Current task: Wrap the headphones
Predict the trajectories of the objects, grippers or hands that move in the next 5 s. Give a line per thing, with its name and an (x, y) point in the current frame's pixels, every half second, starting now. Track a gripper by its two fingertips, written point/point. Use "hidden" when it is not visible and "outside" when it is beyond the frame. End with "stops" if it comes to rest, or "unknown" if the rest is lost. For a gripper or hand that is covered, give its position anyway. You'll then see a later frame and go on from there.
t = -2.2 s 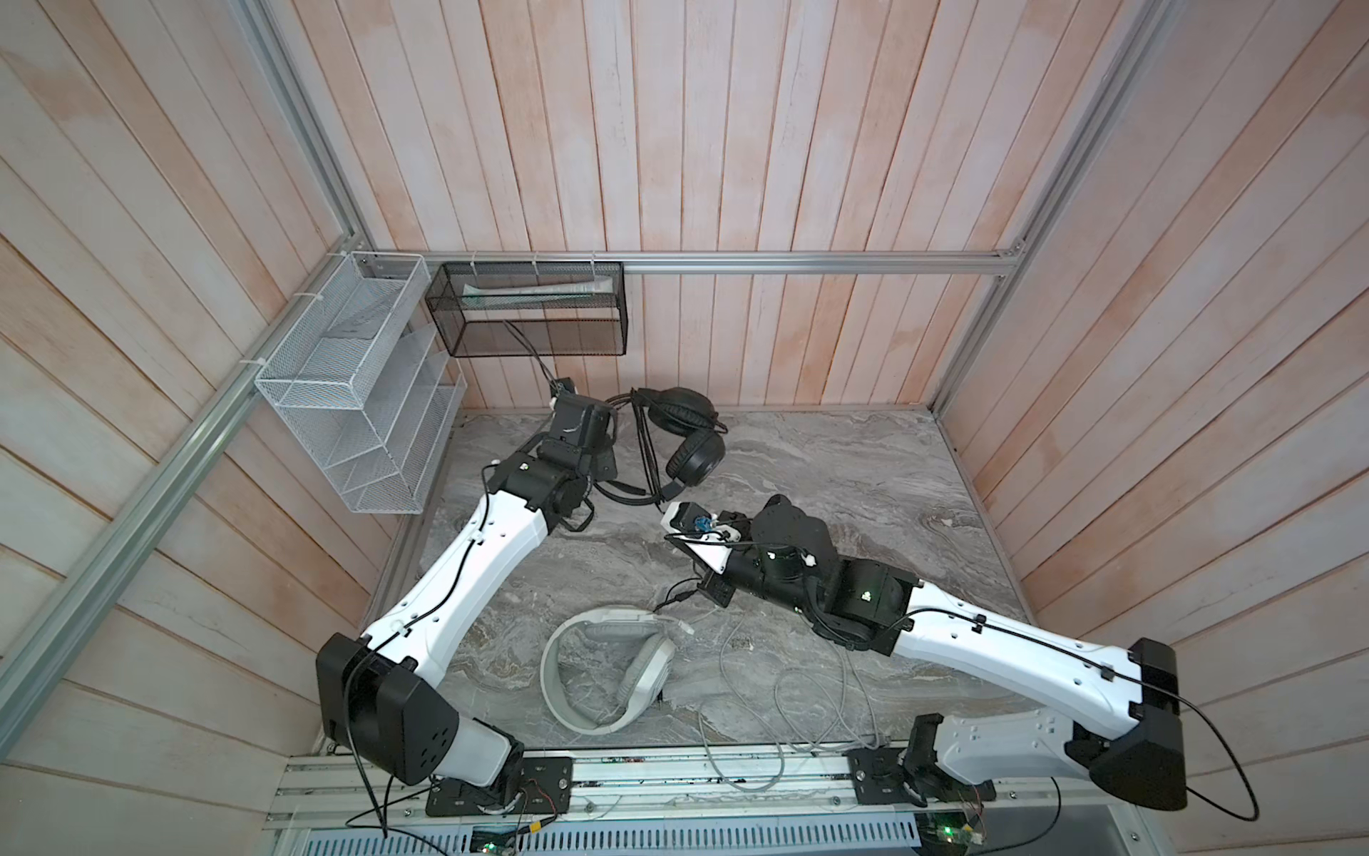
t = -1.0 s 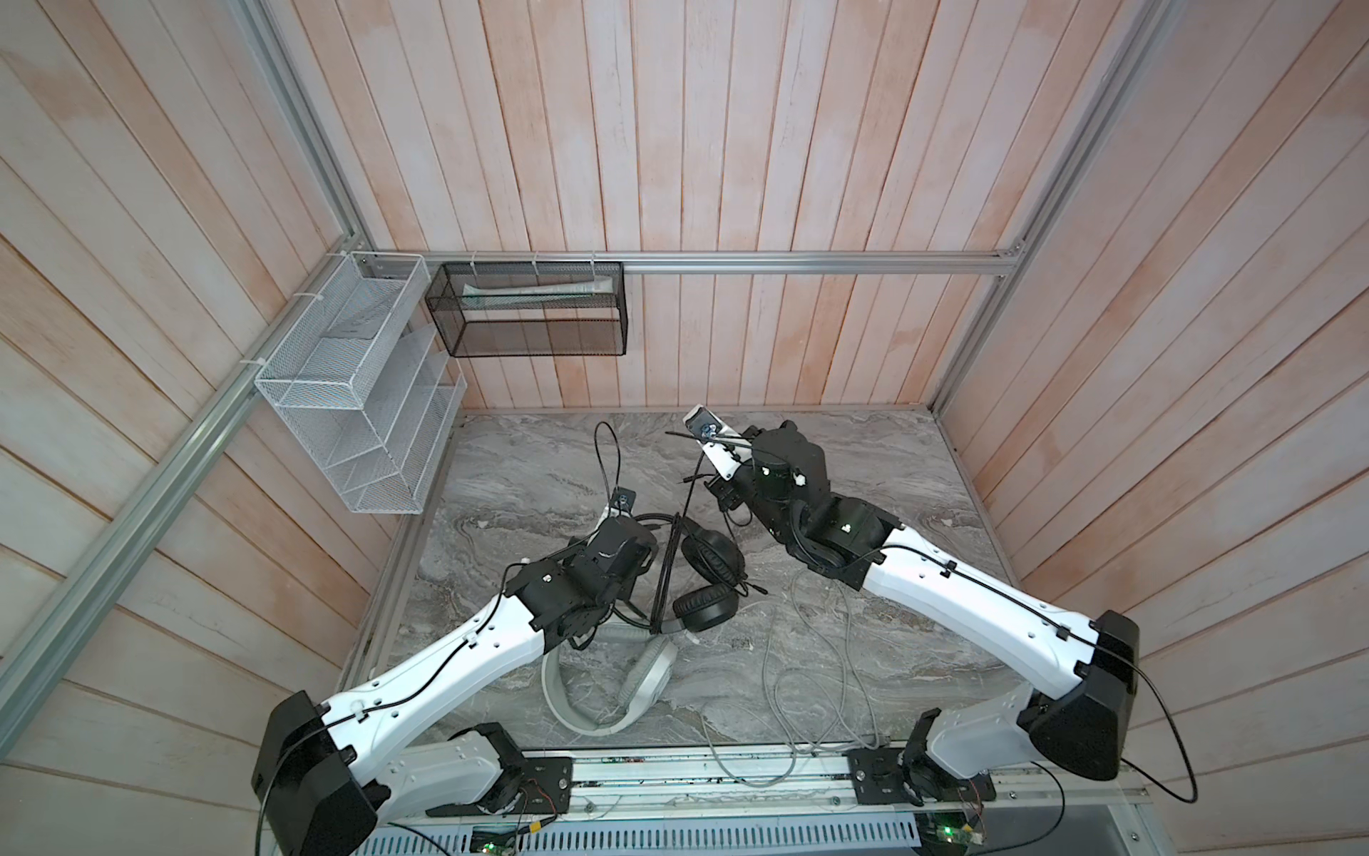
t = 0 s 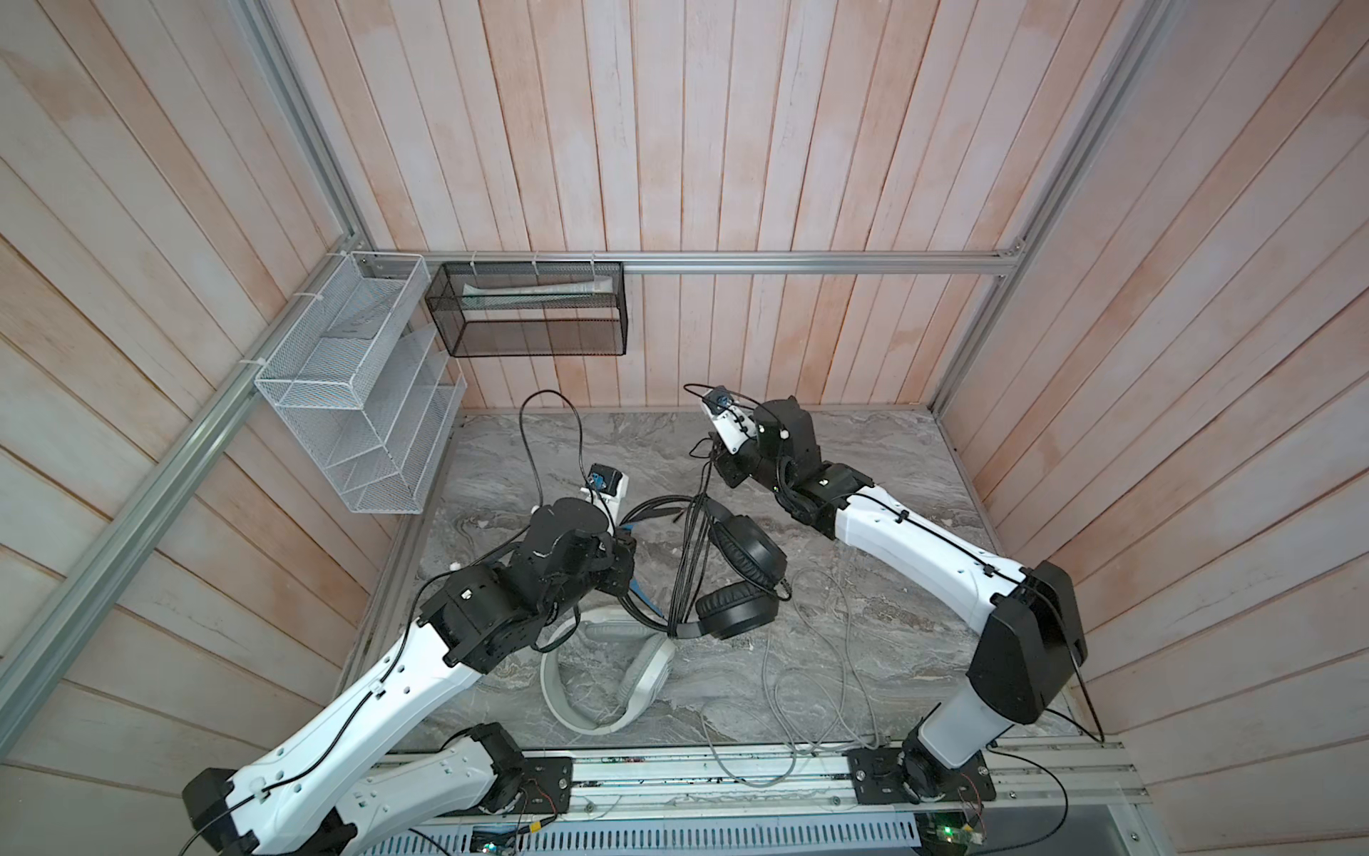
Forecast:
black and blue wired headphones: (704, 565) (713, 539) (713, 498) (705, 479) (706, 473) (706, 473) (708, 473) (705, 472) stops
left gripper: (627, 556)/(620, 569) (630, 528)/(624, 543) (624, 491)/(617, 506) (615, 478)/(610, 493) stops
right gripper: (710, 452)/(714, 458) (723, 480)/(726, 486) (753, 515)/(755, 522) (765, 524)/(765, 530) (759, 516)/(759, 522) (746, 520)/(746, 527) (732, 525)/(732, 531) (735, 533)/(733, 539) (742, 545)/(739, 552) (739, 540)/(729, 551) (718, 532)/(707, 543)

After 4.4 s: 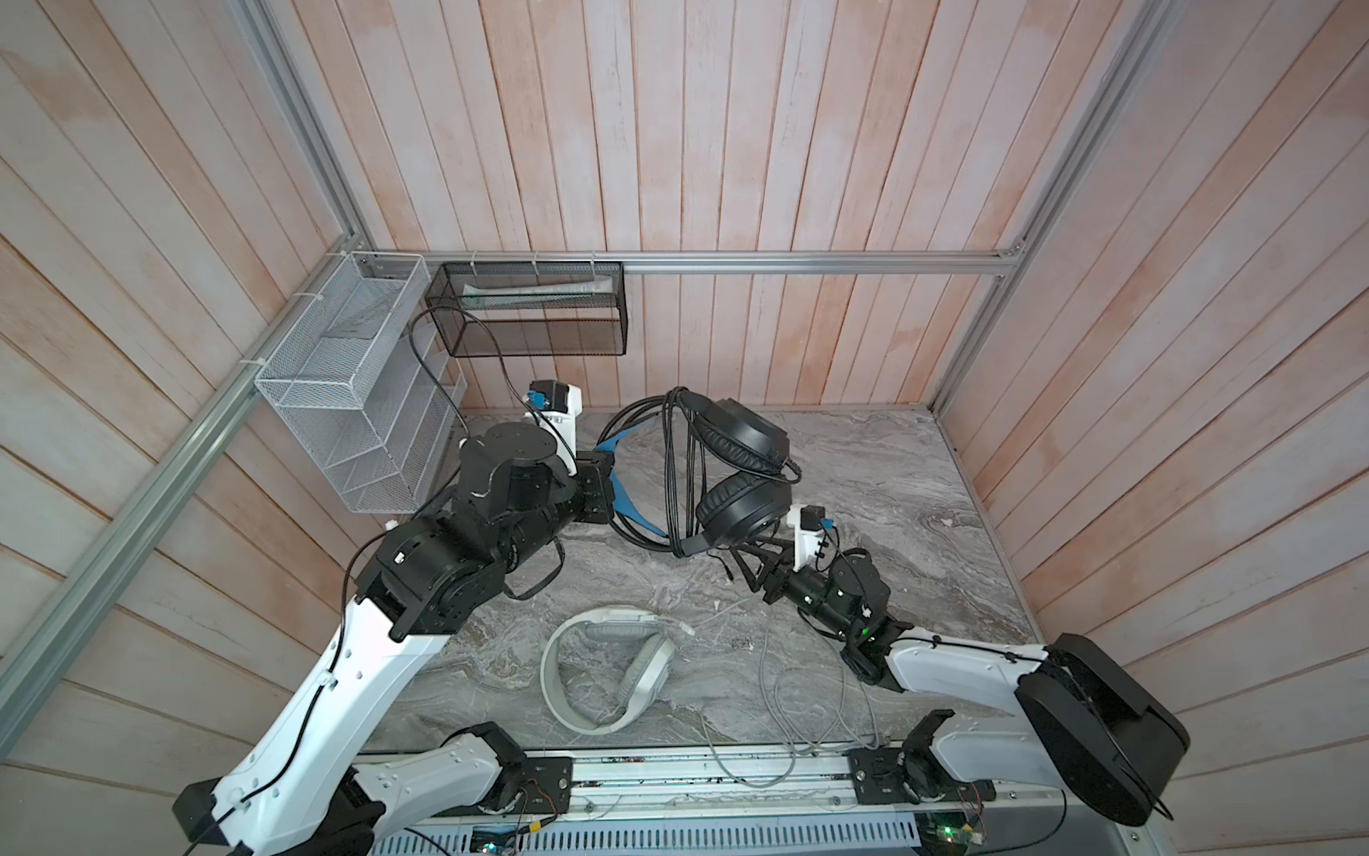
black and blue wired headphones: (697, 471) (697, 466) (697, 461) (691, 454) (659, 427) (646, 426) (655, 453) (673, 489) (683, 512) (693, 535) (689, 546)
left gripper: (612, 473)/(607, 488) (613, 469)/(609, 484) (613, 466)/(609, 481) (608, 460)/(604, 475) (584, 438)/(578, 452) (583, 436)/(575, 448) (598, 461)/(589, 470) (617, 495)/(607, 502) (627, 517)/(616, 524) (637, 539)/(625, 546) (635, 550)/(622, 556)
right gripper: (742, 541)/(732, 552) (720, 533)/(710, 544) (701, 527)/(691, 537) (696, 533)/(691, 539) (687, 553)/(683, 559) (683, 565)/(679, 572) (680, 566)/(676, 572) (676, 562)/(674, 568) (675, 572)/(674, 578) stops

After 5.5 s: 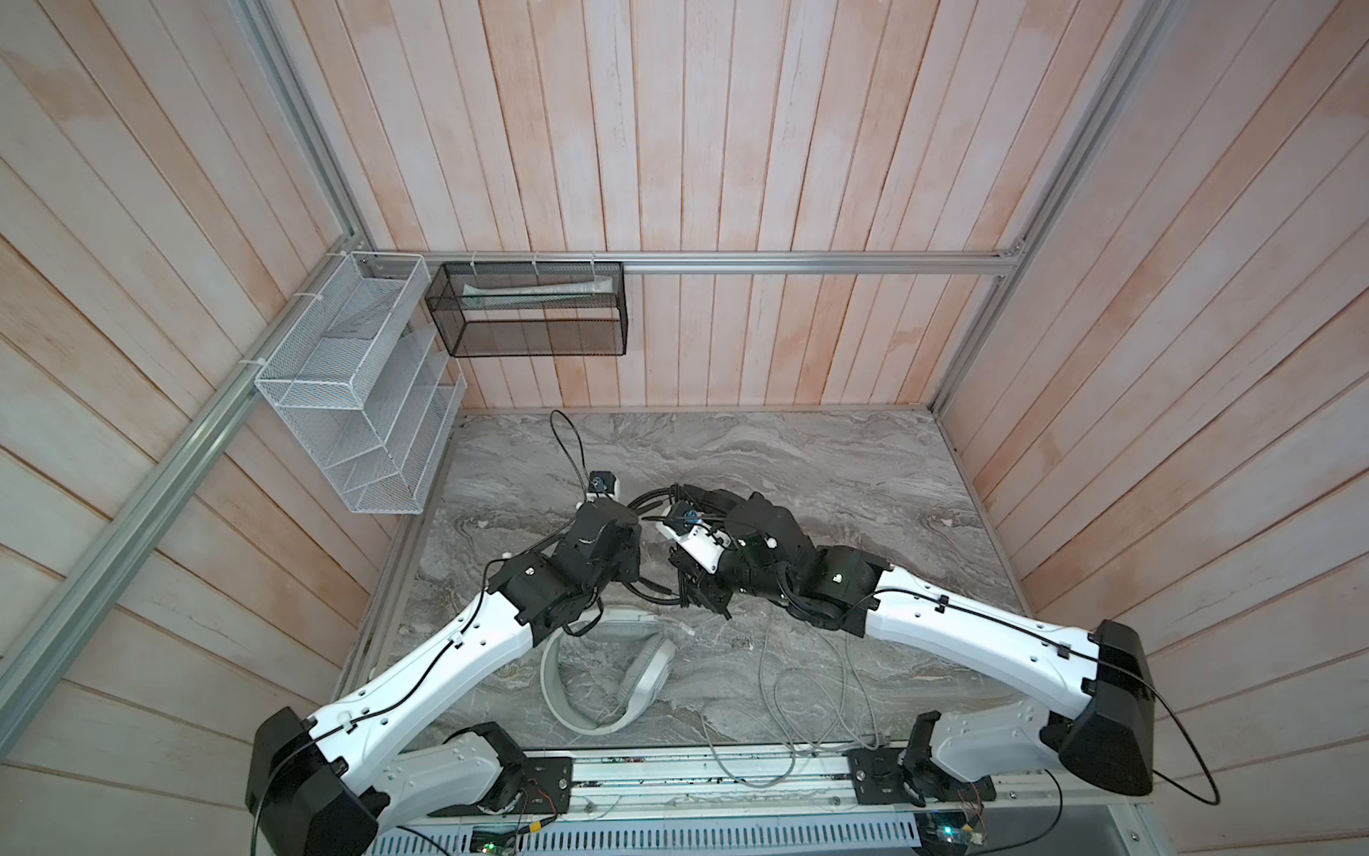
black and blue wired headphones: (687, 546) (683, 560) (682, 557) (687, 569) (699, 522) (717, 464) (747, 402) (763, 380) (762, 393) (723, 377) (699, 445)
left gripper: (631, 550)/(618, 556) (633, 558)/(620, 564) (635, 553)/(622, 559) (635, 556)/(622, 563) (640, 505)/(628, 514) (645, 450)/(636, 461) (660, 405)/(655, 420) (669, 386)/(665, 401) (671, 395)/(667, 410) (644, 385)/(640, 400) (642, 445)/(632, 452)
right gripper: (676, 574)/(676, 580) (694, 586)/(696, 592) (701, 578)/(705, 589) (719, 550)/(719, 586) (757, 532)/(737, 576) (794, 517)/(757, 569) (800, 516)/(761, 571) (766, 482)/(722, 515) (708, 481)/(683, 501) (697, 509)/(691, 514) (687, 547)/(683, 554)

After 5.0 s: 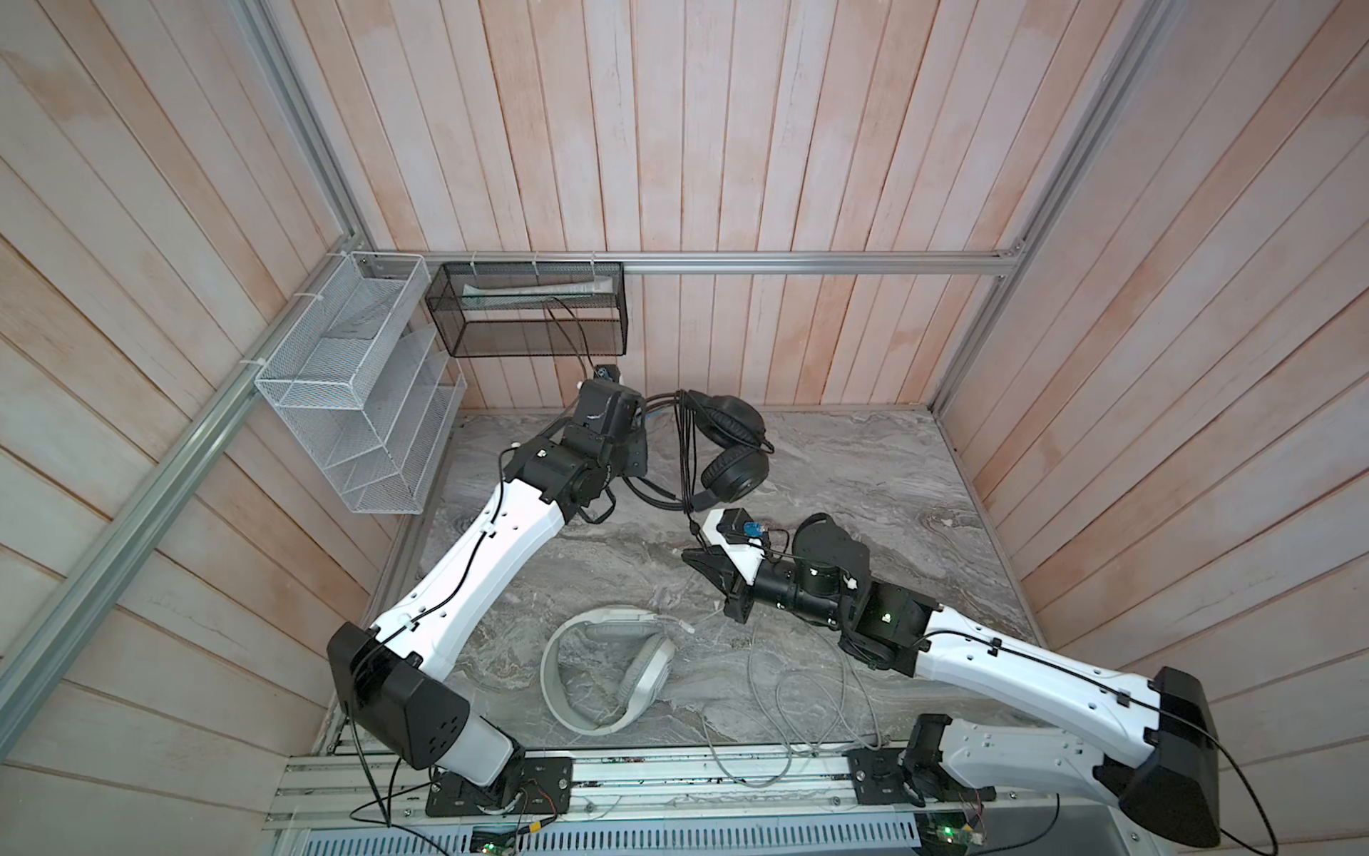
black and blue wired headphones: (697, 449) (706, 516) (697, 536) (692, 566) (690, 594) (693, 559) (703, 525) (728, 498) (758, 446) (768, 409) (770, 404)
left gripper: (642, 449)/(631, 456) (655, 511)/(642, 518) (650, 536)/(637, 542) (642, 561)/(629, 567) (637, 584)/(624, 588) (634, 547)/(624, 555) (638, 511)/(631, 521) (655, 487)/(649, 499) (675, 443)/(669, 457) (680, 411)/(673, 424) (679, 406)/(672, 419)
right gripper: (687, 550)/(682, 556) (682, 561)/(680, 567) (687, 574)/(689, 579) (697, 571)/(704, 586) (708, 554)/(712, 585) (724, 550)/(714, 593) (742, 546)/(722, 595) (781, 520)/(761, 577) (801, 518)/(781, 574) (763, 535)/(738, 575) (736, 505)/(712, 520)

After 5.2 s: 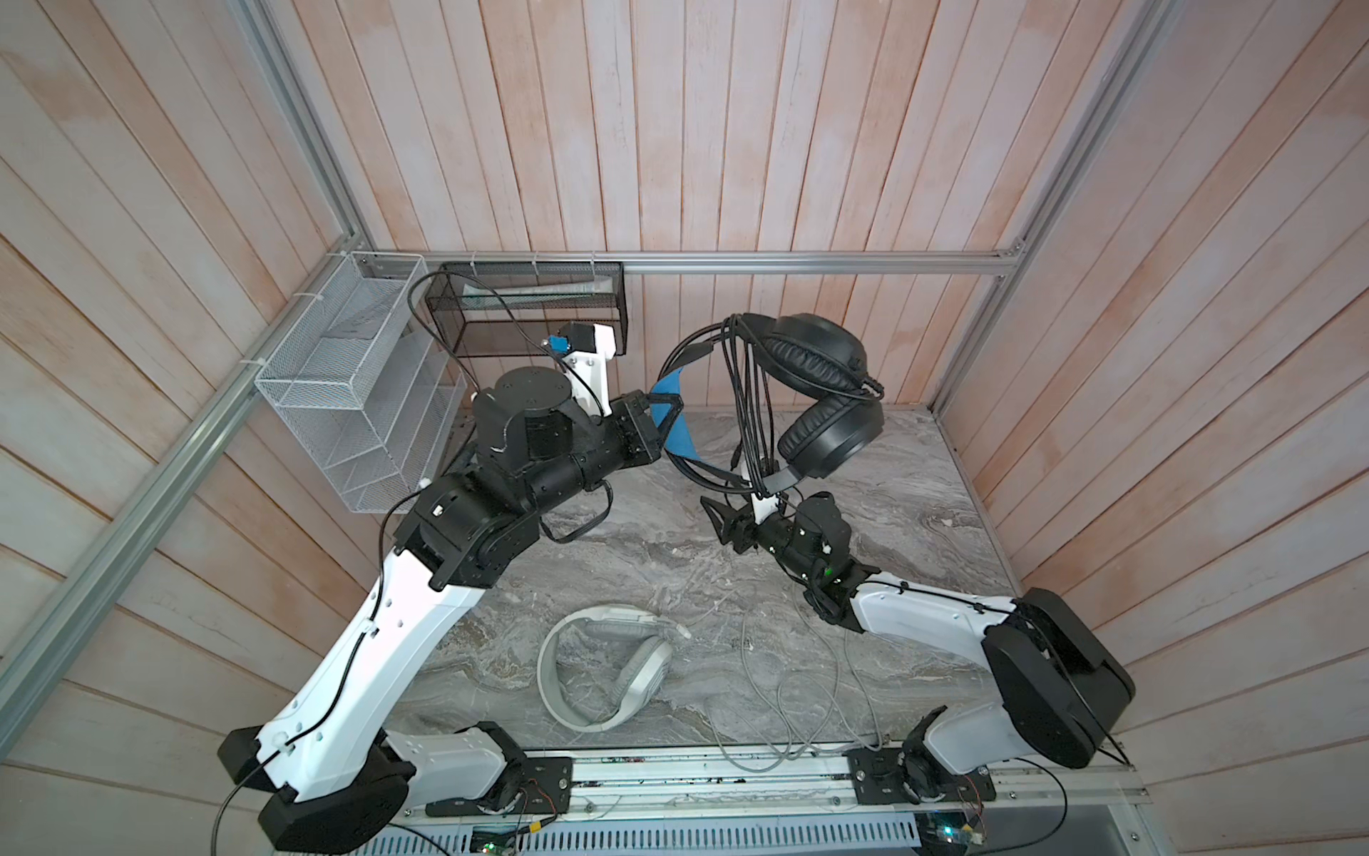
black and blue wired headphones: (770, 402) (719, 374) (684, 443) (688, 506) (688, 521) (687, 504) (694, 513) (697, 526) stops
left gripper: (678, 404)/(672, 417) (635, 387)/(631, 402) (622, 445)/(616, 456) (633, 506)/(624, 514) (642, 518)/(630, 524) (649, 496)/(636, 501) (652, 508)/(639, 511) (652, 524)/(640, 526) (651, 482)/(651, 498) (610, 460)/(626, 486) (557, 529)/(582, 557)
right gripper: (725, 492)/(702, 499) (710, 522)/(702, 526) (674, 574)/(670, 580) (672, 574)/(671, 580) (676, 548)/(678, 554) (683, 505)/(689, 510) (689, 485)/(695, 489) (691, 480)/(697, 484) (686, 451)/(697, 468) (705, 448)/(722, 481) (748, 502)/(768, 547)

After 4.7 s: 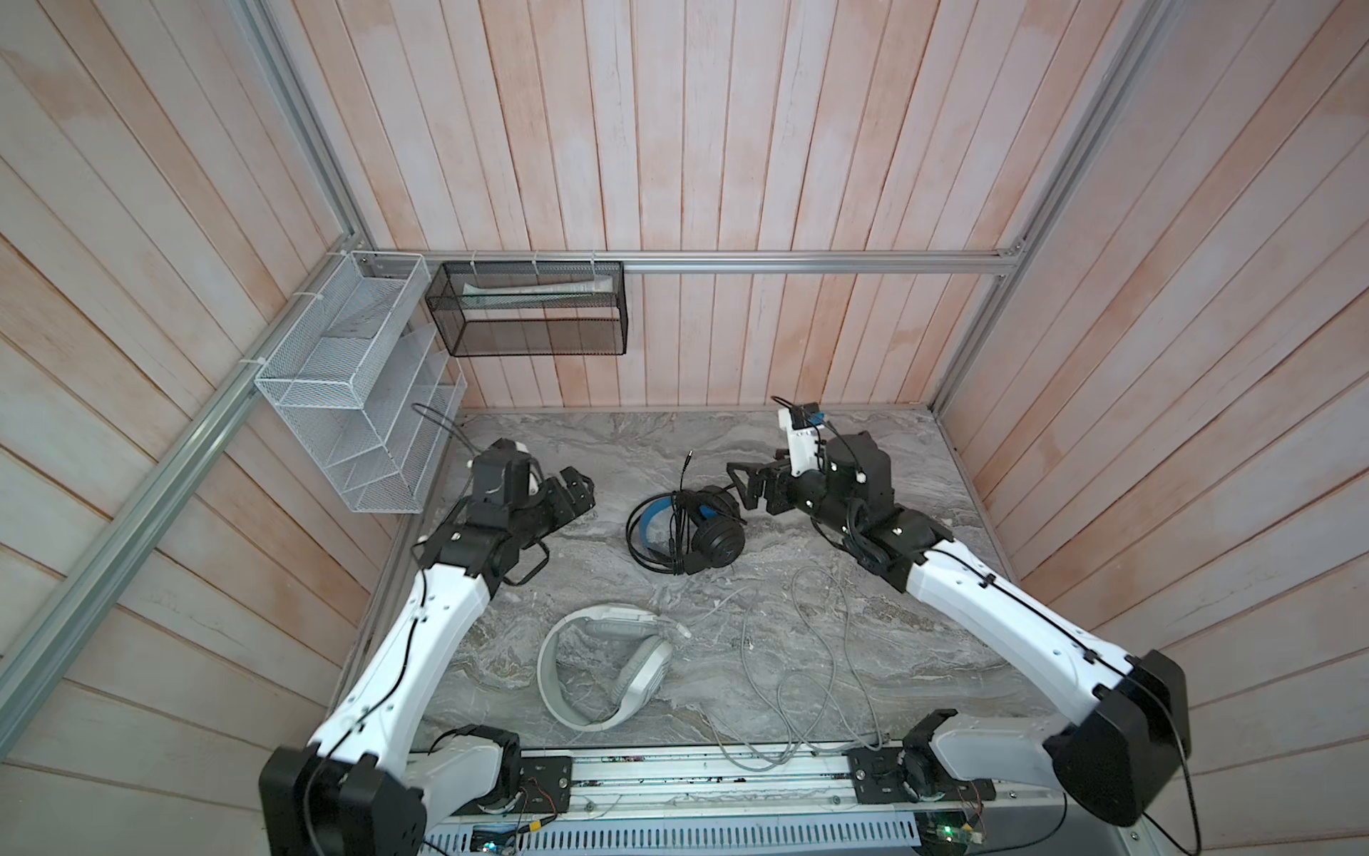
white wired headphones: (610, 666) (610, 666) (610, 666) (610, 666) (620, 655) (627, 606) (633, 558) (626, 512) (612, 487) (610, 485) (613, 527)
left gripper: (569, 471)/(593, 496) (550, 567)/(575, 597) (573, 659)/(537, 676) (560, 678)/(537, 689) (565, 665)/(554, 672) (565, 618)/(557, 627) (565, 570)/(561, 583) (556, 527)/(553, 542) (543, 504)/(541, 519) (542, 501)/(540, 516) (558, 539)/(549, 547)
right gripper: (727, 467)/(747, 507) (762, 526)/(783, 574) (766, 561)/(789, 608) (764, 578)/(791, 625) (766, 582)/(791, 627) (762, 584)/(771, 627) (758, 585)/(750, 627) (753, 591)/(735, 633) (741, 616)/(722, 655) (721, 647)/(710, 663) (710, 609)/(705, 616)

